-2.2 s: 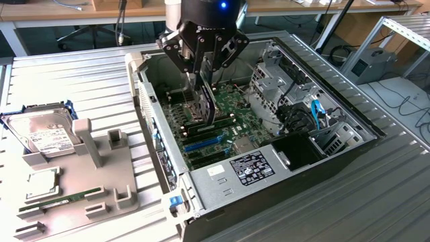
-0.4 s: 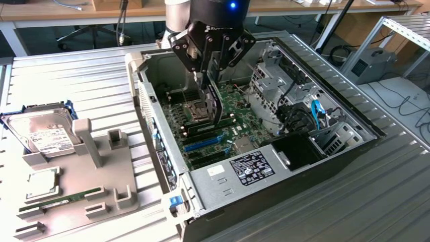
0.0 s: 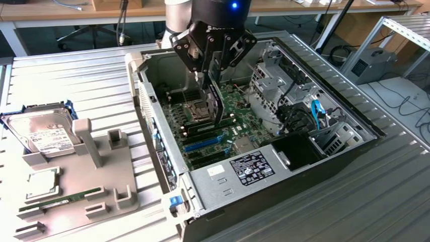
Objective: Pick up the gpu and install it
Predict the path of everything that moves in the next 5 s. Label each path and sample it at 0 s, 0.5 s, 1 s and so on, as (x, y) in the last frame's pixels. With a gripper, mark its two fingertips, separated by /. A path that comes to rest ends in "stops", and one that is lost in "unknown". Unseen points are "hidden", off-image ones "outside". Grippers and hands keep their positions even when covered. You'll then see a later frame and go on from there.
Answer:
graphics card with black fan: (212, 92) (213, 92) (215, 91) (216, 91) (218, 91) (220, 90) (223, 90) (225, 90) (227, 90) (229, 90) (232, 90)
gripper: (213, 84)/(205, 86) (215, 84)/(206, 85) (216, 84)/(208, 85) (218, 84)/(209, 85) (219, 83)/(211, 85) (222, 83)/(214, 84) (224, 83)/(216, 84) (227, 83)/(219, 84) (228, 83)/(220, 85) (231, 84)/(223, 85) (235, 84)/(227, 85)

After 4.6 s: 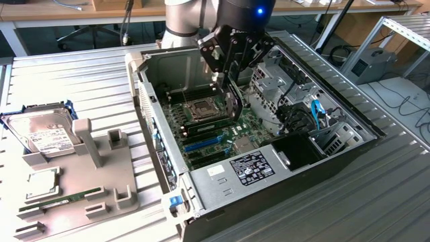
graphics card with black fan: (229, 90) (233, 90) (237, 90) (242, 90) (245, 90) (247, 89) (249, 89) stops
gripper: (232, 84)/(224, 85) (235, 84)/(228, 85) (239, 84)/(231, 85) (245, 84)/(238, 85) (248, 84)/(241, 85) (251, 84)/(243, 85) (253, 84)/(245, 85) (256, 84)/(249, 85) stops

